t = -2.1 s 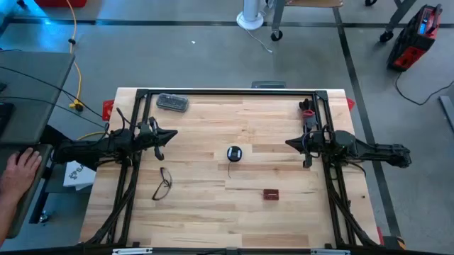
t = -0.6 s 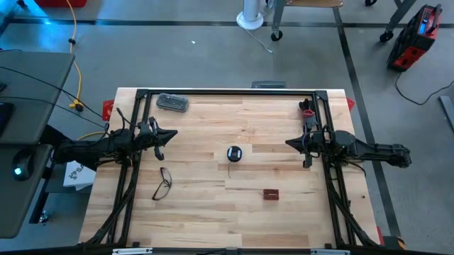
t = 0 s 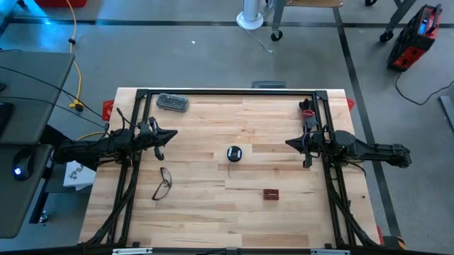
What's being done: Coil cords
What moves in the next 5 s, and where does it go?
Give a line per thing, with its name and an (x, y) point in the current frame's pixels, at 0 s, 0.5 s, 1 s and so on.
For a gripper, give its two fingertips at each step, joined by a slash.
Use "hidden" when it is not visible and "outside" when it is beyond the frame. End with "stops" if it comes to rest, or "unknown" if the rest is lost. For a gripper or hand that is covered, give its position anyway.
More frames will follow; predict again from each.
robot's left gripper: (177, 132)/(177, 132) (177, 132)/(177, 132) (177, 132)/(177, 132) (167, 122)/(167, 122) (191, 120)/(191, 120) (220, 117)/(220, 117) (215, 125)/(215, 125) (215, 144)/(218, 144) (222, 151)/(227, 149) (227, 154)/(230, 153) (232, 151)/(232, 151)
robot's right gripper: (285, 142)/(285, 142) (285, 142)/(285, 142) (285, 142)/(285, 142) (285, 142)/(285, 142) (285, 142)/(285, 142) (306, 119)/(306, 119) (299, 105)/(299, 105) (260, 127)/(260, 127) (265, 119)/(265, 119) (266, 120)/(266, 120) (266, 124)/(266, 124)

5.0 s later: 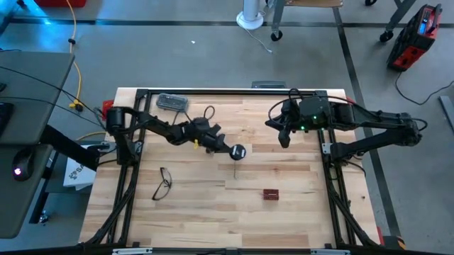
black wire spool: (238, 152) (233, 125) (229, 103) (230, 104) (230, 103) (229, 105) (228, 107) (225, 105) (221, 107) (202, 148) (193, 151)
thin wire cord: (235, 169) (234, 142) (234, 121) (235, 123) (234, 121) (235, 122) (237, 121) (234, 111) (233, 85) (232, 122) (225, 126)
robot's left gripper: (232, 151)/(232, 151) (223, 109)/(223, 109) (223, 106)/(223, 106) (224, 109)/(224, 109) (223, 107)/(223, 107) (223, 107)/(223, 107) (214, 123)/(214, 123) (213, 118)/(213, 118) (216, 103)/(216, 103) (189, 148)/(189, 148) (187, 126)/(187, 126)
robot's right gripper: (266, 124)/(266, 124) (251, 131)/(252, 129) (234, 129)/(237, 122) (235, 124)/(236, 123) (234, 124)/(236, 121) (236, 123)/(236, 123) (246, 124)/(246, 124) (242, 110)/(242, 110) (228, 120)/(228, 120) (247, 120)/(247, 120) (248, 109)/(248, 109)

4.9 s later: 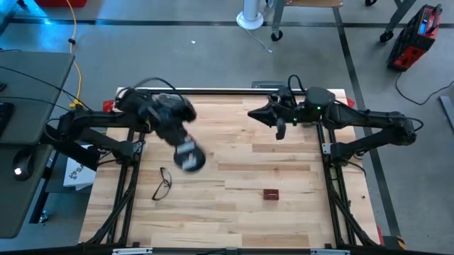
black wire spool: (189, 157) (209, 127) (214, 117) (216, 114) (218, 114) (220, 111) (228, 97) (224, 97) (230, 162) (233, 155) (235, 149)
thin wire cord: (222, 130) (237, 110) (237, 103) (235, 101) (238, 103) (241, 105) (233, 106) (223, 119) (232, 142) (230, 148) (229, 155)
robot's left gripper: (184, 141)/(184, 141) (199, 110)/(199, 110) (203, 109)/(203, 109) (207, 105)/(207, 105) (207, 106)/(207, 106) (207, 105)/(207, 105) (219, 94)/(219, 94) (215, 67)/(215, 67) (213, 103)/(213, 103) (208, 134)/(208, 134) (224, 138)/(225, 138)
robot's right gripper: (248, 114)/(248, 114) (257, 97)/(256, 88) (255, 105)/(255, 93) (260, 101)/(261, 89) (241, 105)/(242, 94) (242, 102)/(242, 100) (225, 100)/(225, 100) (219, 111)/(219, 111) (233, 121)/(233, 121) (256, 130)/(256, 130) (252, 158)/(252, 158)

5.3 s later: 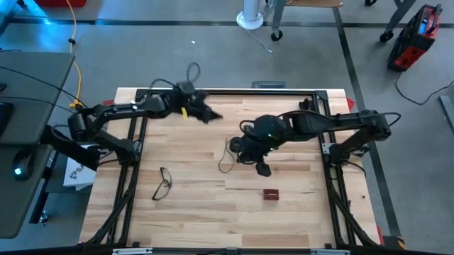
black wire spool: (237, 145) (237, 145) (237, 145) (237, 145) (239, 145) (240, 144) (234, 142) (223, 140) (219, 123) (217, 102) (218, 100)
thin wire cord: (228, 159) (254, 167) (253, 168) (257, 177) (257, 177) (257, 177) (258, 178) (260, 181) (256, 173) (250, 161) (250, 161)
robot's left gripper: (219, 114)/(220, 114) (215, 111)/(216, 111) (222, 137)/(226, 137) (230, 142)/(234, 141) (230, 145)/(235, 144) (232, 142)/(236, 141) (238, 140)/(238, 140) (222, 134)/(222, 134) (211, 127)/(211, 127) (209, 99)/(209, 99) (211, 96)/(211, 96)
robot's right gripper: (237, 161)/(237, 161) (285, 190)/(285, 189) (274, 187)/(276, 178) (269, 170)/(272, 160) (269, 168)/(272, 158) (268, 167)/(271, 157) (268, 167)/(270, 156) (263, 148)/(267, 138) (233, 135)/(234, 125) (229, 128)/(229, 117) (224, 128)/(225, 117)

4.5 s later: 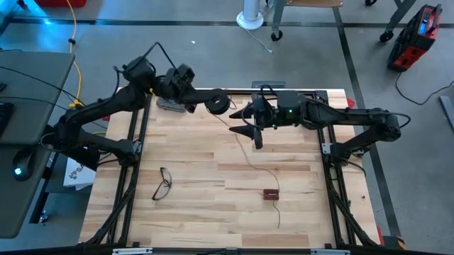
black wire spool: (217, 102) (218, 100) (220, 98) (220, 95) (215, 95) (206, 110) (197, 84) (193, 55) (207, 65) (224, 83) (233, 94)
thin wire cord: (250, 161) (250, 161) (249, 160) (248, 160) (247, 155) (242, 140) (248, 126) (233, 127) (231, 133) (233, 138) (236, 142)
robot's left gripper: (209, 99)/(209, 99) (211, 96)/(211, 96) (211, 94)/(211, 94) (213, 91)/(213, 91) (208, 97)/(208, 97) (196, 107)/(196, 107) (189, 80)/(189, 80) (185, 53)/(185, 53) (196, 66)/(196, 66) (216, 85)/(216, 85) (226, 93)/(226, 93)
robot's right gripper: (229, 128)/(229, 117) (224, 128)/(225, 117) (223, 122)/(225, 113) (221, 120)/(222, 120) (218, 99)/(218, 99) (244, 79)/(244, 79) (268, 97)/(268, 97) (260, 147)/(260, 143) (247, 140)/(249, 127) (227, 113)/(227, 101) (222, 115)/(222, 102)

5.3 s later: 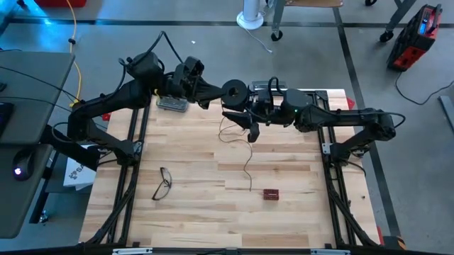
black wire spool: (235, 94) (236, 93) (230, 130) (204, 58) (206, 45) (224, 85) (236, 96) (236, 94) (234, 104) (218, 90) (201, 58)
thin wire cord: (236, 142) (236, 142) (238, 139) (237, 134) (227, 132) (229, 140) (230, 146) (231, 147) (227, 145) (229, 138) (233, 130)
robot's left gripper: (226, 93)/(226, 93) (227, 92)/(227, 92) (220, 127)/(220, 127) (196, 59)/(196, 59) (198, 50)/(198, 50) (215, 92)/(215, 92) (229, 97)/(229, 97) (227, 94)/(227, 94) (227, 102)/(227, 102) (205, 93)/(205, 93) (201, 54)/(201, 54)
robot's right gripper: (222, 112)/(222, 105) (222, 110)/(222, 108) (228, 91)/(228, 91) (251, 98)/(251, 98) (223, 134)/(223, 129) (232, 118)/(232, 107) (233, 122)/(232, 111) (226, 120)/(226, 120) (216, 101)/(216, 101) (240, 81)/(240, 81) (230, 106)/(230, 106)

